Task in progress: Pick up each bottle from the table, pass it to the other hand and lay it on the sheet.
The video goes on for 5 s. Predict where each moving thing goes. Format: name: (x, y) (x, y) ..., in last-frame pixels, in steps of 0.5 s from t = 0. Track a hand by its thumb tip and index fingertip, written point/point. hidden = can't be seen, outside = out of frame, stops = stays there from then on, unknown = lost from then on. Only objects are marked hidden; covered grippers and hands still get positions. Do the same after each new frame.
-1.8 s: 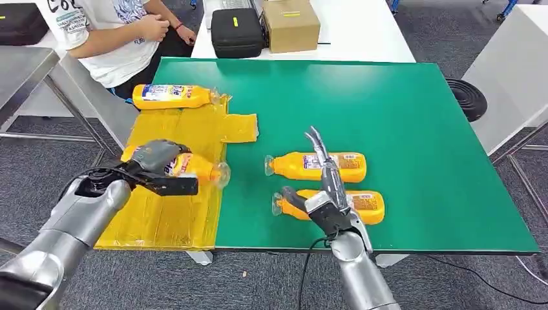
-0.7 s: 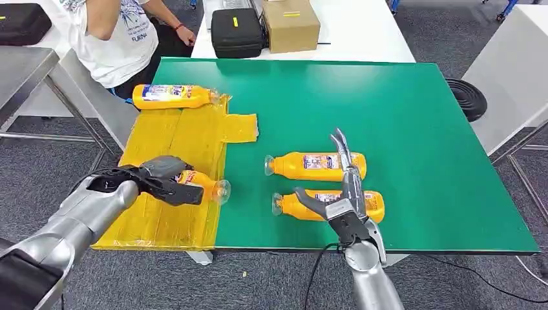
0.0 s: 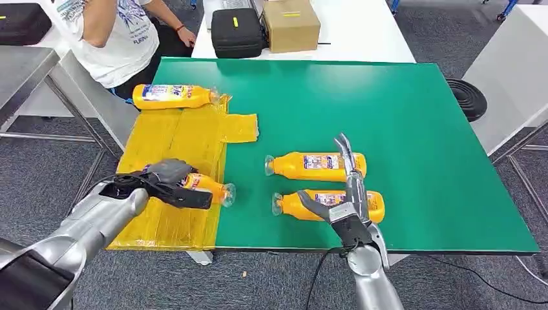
orange detergent bottle: (183, 186) (184, 187) (186, 188) (186, 188) (186, 190) (182, 175) (170, 122) stops
orange detergent bottle: (330, 206) (330, 206) (330, 206) (330, 206) (330, 206) (330, 206) (331, 204) (335, 197) (335, 192) stops
orange detergent bottle: (318, 166) (318, 166) (318, 166) (318, 166) (318, 166) (318, 166) (318, 166) (317, 165) (313, 160) (310, 157) (310, 157)
left robot hand: (188, 201)/(197, 170) (190, 203)/(199, 172) (190, 206)/(210, 167) (190, 208)/(211, 168) (188, 190)/(196, 155) (186, 181)/(192, 147) (191, 159)/(185, 118) (188, 175)/(172, 126) (179, 180)/(164, 129) (176, 184)/(160, 134) (175, 184)/(159, 134)
right robot hand: (300, 192)/(341, 134) (301, 194)/(343, 136) (301, 194)/(343, 136) (301, 194)/(343, 135) (303, 195)/(344, 137) (306, 198)/(343, 142) (314, 203)/(331, 159) (318, 200)/(334, 164) (316, 200)/(331, 160) (314, 203)/(327, 166) (313, 204)/(326, 169)
human hand on the left: outside (147, 0)/(152, 3) (149, 2)/(152, 9) (151, 72)/(146, 92) (148, 145)/(135, 164) (147, 157)/(138, 176) (138, 107)/(132, 127) (132, 102)/(124, 123) outside outside outside

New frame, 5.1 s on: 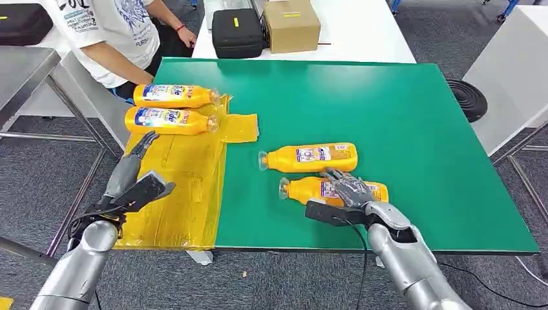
orange detergent bottle: (335, 191) (337, 197) (341, 199) (336, 193) (316, 175) (296, 168) (276, 167) (256, 167) (249, 171) (247, 176) (248, 177)
left robot hand: (175, 184)/(158, 134) (175, 182)/(159, 132) (176, 181)/(161, 131) (176, 181)/(159, 131) (175, 180)/(153, 130) (183, 185)/(163, 135) (196, 193)/(184, 145) (209, 201)/(205, 156) (217, 201)/(213, 160) (224, 200)/(218, 164) (230, 201)/(221, 163)
right robot hand: (313, 205)/(325, 169) (317, 211)/(327, 177) (325, 213)/(332, 183) (323, 207)/(330, 175) (311, 194)/(319, 156) (294, 189)/(305, 149) (275, 189)/(287, 150) (256, 190)/(270, 151) (250, 195)/(264, 157) (247, 200)/(261, 163) (249, 200)/(262, 163)

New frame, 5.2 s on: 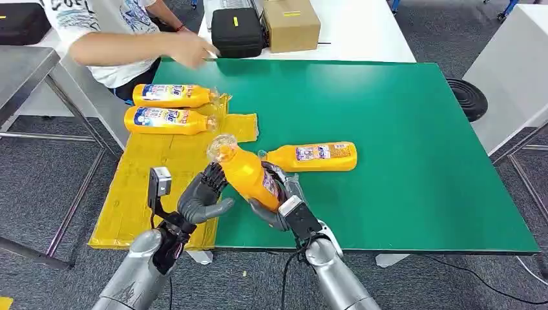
orange detergent bottle: (248, 177) (241, 180) (240, 181) (240, 182) (242, 182) (242, 181) (242, 180) (213, 159) (172, 130) (169, 139) (166, 148)
orange detergent bottle: (310, 158) (318, 172) (320, 183) stops
left robot hand: (233, 201)/(223, 163) (244, 198)/(247, 146) (244, 197)/(248, 145) (244, 197)/(249, 144) (250, 195)/(252, 152) (253, 193)/(253, 155) (253, 191)/(253, 154) (230, 168)/(210, 140) (191, 139)/(156, 110) (177, 160)/(187, 123) (178, 169)/(190, 137)
right robot hand: (250, 200)/(263, 163) (244, 205)/(256, 166) (242, 206)/(255, 167) (241, 206)/(255, 168) (241, 207)/(257, 168) (240, 210)/(260, 170) (241, 211)/(260, 164) (267, 181)/(269, 147) (281, 200)/(277, 143) (276, 206)/(300, 138) (279, 203)/(311, 137)
human hand on the left: (211, 50)/(218, 54) (281, 164)/(281, 175) (258, 102)/(261, 115) (194, 24)/(198, 34) (162, 3)/(167, 10) (158, 5)/(164, 11) stops

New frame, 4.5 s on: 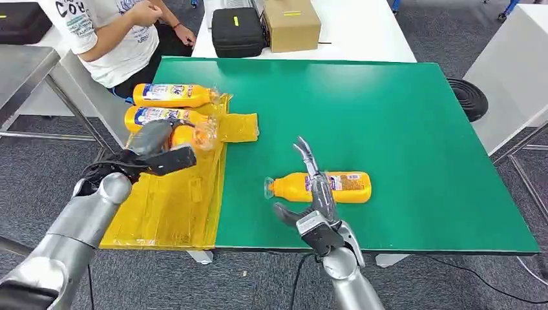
orange detergent bottle: (169, 139) (166, 148) (163, 156) (163, 164) (161, 173) (160, 178) (161, 179) (162, 179) (161, 179) (160, 181) (159, 183)
left robot hand: (177, 160)/(187, 123) (178, 169)/(190, 137) (177, 177)/(191, 149) (177, 183)/(190, 157) (179, 193)/(190, 165) (180, 198)/(191, 170) (179, 201)/(195, 171) (178, 206)/(199, 171) (179, 206)/(198, 170) (179, 202)/(193, 168) (176, 198)/(187, 165)
right robot hand: (276, 206)/(300, 138) (279, 203)/(311, 137) (282, 200)/(319, 136) (282, 202)/(319, 138) (281, 203)/(319, 139) (281, 203)/(319, 140) (280, 205)/(317, 142) stops

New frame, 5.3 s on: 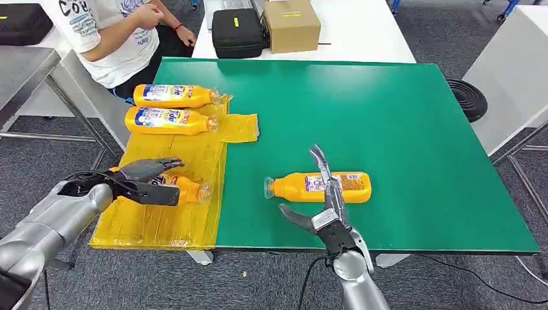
orange detergent bottle: (158, 185) (156, 185) (154, 186) (154, 186) (154, 186) (154, 186) (154, 186) (155, 180) (158, 166) (162, 152) (164, 144)
left robot hand: (175, 196)/(183, 163) (174, 192)/(182, 154) (176, 173)/(161, 121) (180, 179)/(144, 125) (177, 179)/(139, 124) (177, 179)/(138, 124) (176, 179)/(135, 126) stops
right robot hand: (280, 206)/(315, 145) (285, 204)/(317, 145) (308, 190)/(331, 140) (337, 178)/(349, 130) (336, 178)/(343, 130) (336, 178)/(343, 131) (332, 183)/(338, 134) (329, 191)/(333, 140) (335, 195)/(340, 144) (341, 198)/(347, 148) (342, 200)/(347, 153)
human hand on the left: (158, 8)/(163, 15) (158, 9)/(164, 16) (158, 9)/(164, 17) (159, 9)/(165, 17) (159, 10)/(165, 17) (157, 7)/(163, 14) (139, 63)/(137, 74) (119, 145)/(106, 163) (123, 123)/(111, 143) (126, 101)/(115, 123) (128, 87)/(118, 111)

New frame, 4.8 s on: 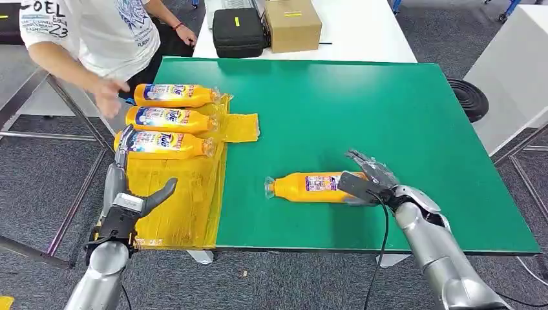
orange detergent bottle: (319, 187) (314, 185) (308, 184) (302, 182) (285, 155) (288, 144) (251, 156) (229, 170) (218, 182) (220, 187) (221, 189)
left robot hand: (175, 180)/(131, 126) (174, 178)/(131, 125) (174, 176)/(130, 125) (173, 174)/(130, 124) (167, 181)/(133, 133) (172, 186)/(154, 146) (205, 198)/(202, 150) (220, 198)/(219, 148) (230, 198)/(229, 149) (231, 199)/(229, 154) (234, 199)/(229, 159)
right robot hand: (344, 200)/(351, 151) (338, 200)/(340, 156) (331, 199)/(329, 161) (325, 198)/(319, 166) (309, 185)/(312, 147) (301, 180)/(317, 141) (269, 193)/(281, 153) (246, 210)/(257, 169) (231, 223)/(242, 182) (229, 228)/(242, 184) (228, 227)/(242, 176)
human hand on the left: (128, 87)/(118, 111) outside outside outside outside outside outside outside outside (180, 43)/(181, 54) outside
human hand on the right: (188, 43)/(196, 40) (188, 43)/(196, 41) (188, 44)/(196, 41) (188, 45)/(196, 42) (189, 44)/(197, 41) (189, 44)/(197, 41) (189, 44)/(197, 41) (189, 44)/(197, 41) (190, 43)/(197, 40) (171, 36)/(173, 32) (122, 19)/(114, 12)

